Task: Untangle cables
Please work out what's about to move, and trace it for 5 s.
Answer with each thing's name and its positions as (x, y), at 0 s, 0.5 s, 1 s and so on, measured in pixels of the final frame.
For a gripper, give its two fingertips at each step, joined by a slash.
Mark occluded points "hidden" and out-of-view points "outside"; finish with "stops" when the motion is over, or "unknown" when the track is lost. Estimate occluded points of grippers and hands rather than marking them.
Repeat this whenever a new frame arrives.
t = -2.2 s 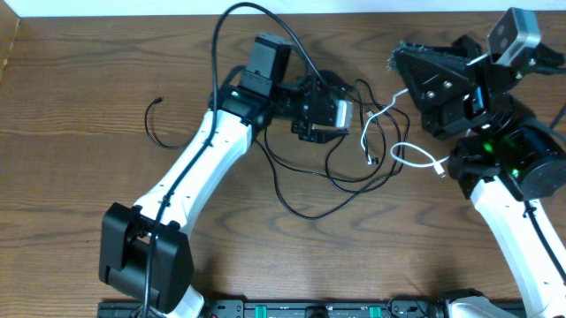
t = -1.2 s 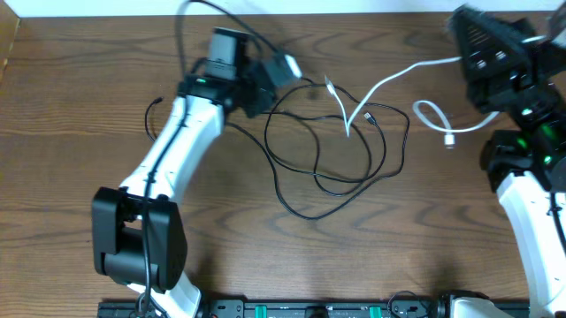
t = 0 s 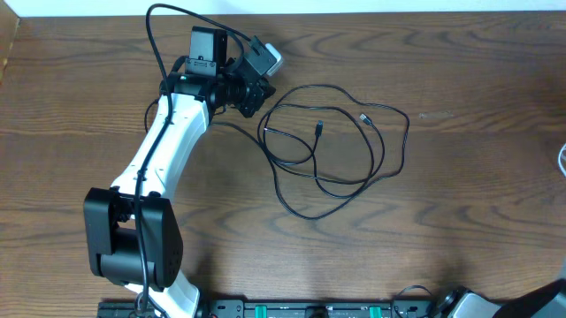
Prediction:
white cable: (562, 159) (547, 163) (544, 164) (543, 167) (543, 171) (546, 176) (549, 179) (550, 180) (550, 180) (549, 179) (546, 174)
robot's left gripper: (268, 83)/(274, 90) (265, 79)/(277, 93) (264, 84)/(277, 98) (264, 85)/(277, 100) (261, 81)/(281, 104) stops
robot's right gripper: outside (554, 90)/outside (543, 97)/outside (527, 119)/(545, 156) (513, 111)/(526, 147) (509, 115)/(521, 151) (506, 118)/(518, 155) (505, 119)/(517, 156) (504, 120)/(516, 157) (504, 121)/(516, 158) (476, 122)/(497, 151)

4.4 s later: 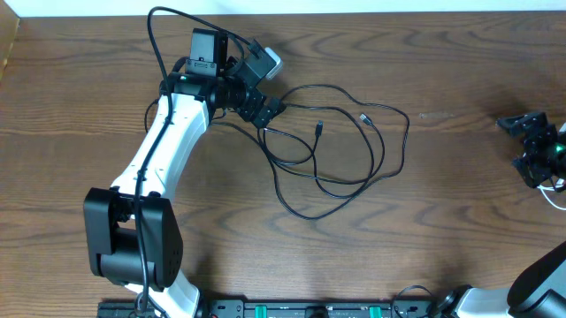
white cable: (550, 180) (547, 175) (545, 172) hidden hidden hidden (546, 167) (546, 167) (546, 167) hidden hidden
robot's left gripper: (258, 78)/(284, 107) (258, 78)/(284, 107) (258, 78)/(284, 107) (258, 78)/(284, 107) (258, 78)/(284, 107) (258, 78)/(284, 107) (259, 70)/(284, 100) (205, 78)/(244, 92) (192, 89)/(231, 98) stops
robot's right gripper: (504, 121)/(516, 158) (490, 124)/(508, 156) (440, 121)/(468, 141) (440, 118)/(468, 138) (440, 117)/(469, 137) (439, 115)/(469, 136) (426, 118)/(457, 135) (387, 138)/(425, 144) (433, 169)/(468, 186) (513, 170)/(541, 204) outside

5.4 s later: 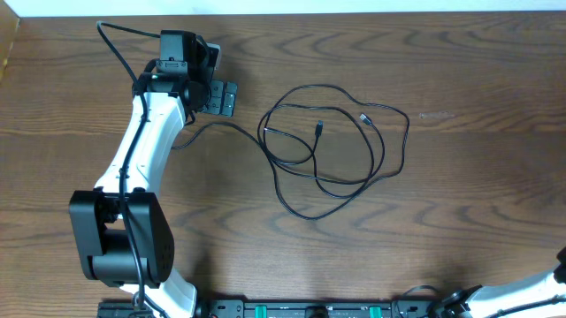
long black cable: (299, 148) (299, 148) (299, 148) (299, 149) (299, 149) (292, 135) (292, 135) (319, 151) (356, 164) (375, 154) (376, 156)
robot's right gripper: outside (437, 81)/(470, 81) (338, 142)/(364, 124) (318, 202)/(334, 175) (322, 174)/(322, 174) (303, 39)/(303, 39) outside outside outside outside (537, 98)/outside

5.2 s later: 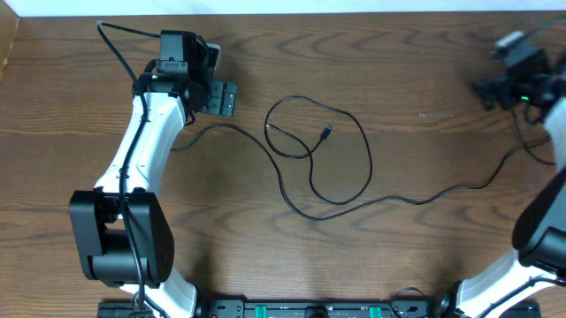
robot's right gripper: (469, 84)/(507, 60) (384, 152)/(398, 123) (385, 201)/(394, 174) (377, 217)/(384, 197) (379, 223)/(383, 211) (412, 192)/(425, 170) (388, 150)/(402, 119) (388, 172)/(400, 141) (387, 216)/(390, 182) (383, 233)/(385, 193) (379, 233)/(382, 203)

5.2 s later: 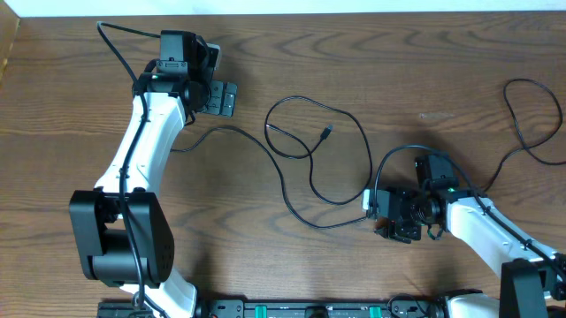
long black cable: (380, 160) (381, 156) (382, 151) (395, 125) (429, 114) (468, 107) (493, 106) (501, 119) stops
robot's right gripper: (377, 232)/(380, 205) (378, 218)/(378, 218) (375, 185)/(375, 185) (409, 108)/(409, 108) outside (561, 185)/(561, 185) (536, 139)/outside (455, 110)/(499, 116) (422, 129)/(462, 130) (422, 74)/(463, 68) (363, 87)/(393, 72)

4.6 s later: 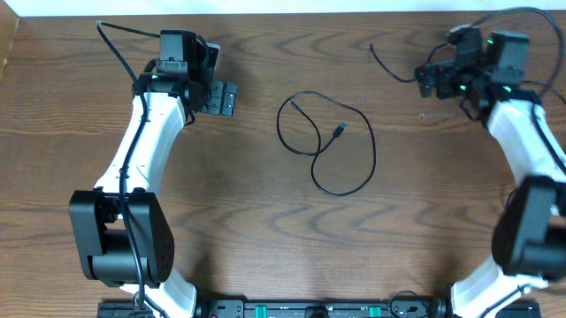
long black cable: (502, 122) (502, 122) (502, 123) (516, 130) (530, 138) (538, 140) (540, 149) (540, 152) (538, 150) stops
robot's right gripper: (415, 71)/(454, 63) (355, 92)/(384, 76) (381, 80)/(382, 80) (437, 62)/(437, 62) (521, 104)/(521, 104) outside outside outside (542, 167)/(560, 194) (516, 160)/(546, 173) (491, 160)/(522, 160)

